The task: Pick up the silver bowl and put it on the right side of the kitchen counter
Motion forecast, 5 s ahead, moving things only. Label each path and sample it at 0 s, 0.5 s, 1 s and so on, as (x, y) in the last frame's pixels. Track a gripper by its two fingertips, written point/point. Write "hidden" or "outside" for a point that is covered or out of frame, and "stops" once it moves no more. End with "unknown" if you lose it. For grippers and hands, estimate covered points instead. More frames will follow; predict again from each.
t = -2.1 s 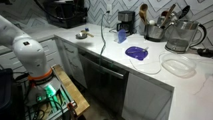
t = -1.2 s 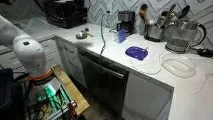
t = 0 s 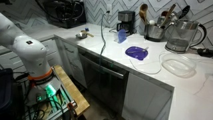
silver bowl: (81, 36) (81, 36) (81, 36) (81, 36) (81, 36) (81, 36) (81, 36) (81, 36) (81, 36) (80, 35) (80, 31)
gripper: (74, 23)/(66, 21) (74, 30)/(66, 27) (78, 37)/(71, 33) (79, 37)/(73, 34) (80, 39)/(74, 35) (84, 39)/(78, 34) (84, 39)/(80, 33) (84, 39)/(81, 33) (83, 38)/(81, 36) (82, 37)/(82, 37) (81, 33)/(81, 33)

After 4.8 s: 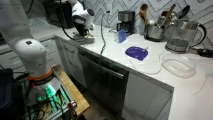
silver bowl: (79, 34) (81, 27) (91, 23) (101, 22) (111, 23) (120, 27) (130, 30) (137, 34) (144, 39) (149, 42) (150, 43)
gripper: (81, 35)/(81, 35) (84, 30)/(84, 30) (94, 27)/(94, 27) (105, 31)/(105, 31) (106, 32)/(106, 32) (112, 29)/(112, 29) (126, 32)/(126, 32) (137, 38)/(137, 38) (141, 43)/(141, 43) (143, 45)/(144, 45) (144, 46)/(144, 46)

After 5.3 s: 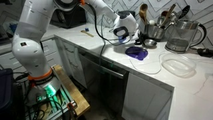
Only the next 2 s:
gripper: (144, 46)/(144, 45) (143, 46)/(143, 46) (142, 47)/(145, 44) (137, 38)/(143, 31) (133, 31)/(136, 23)

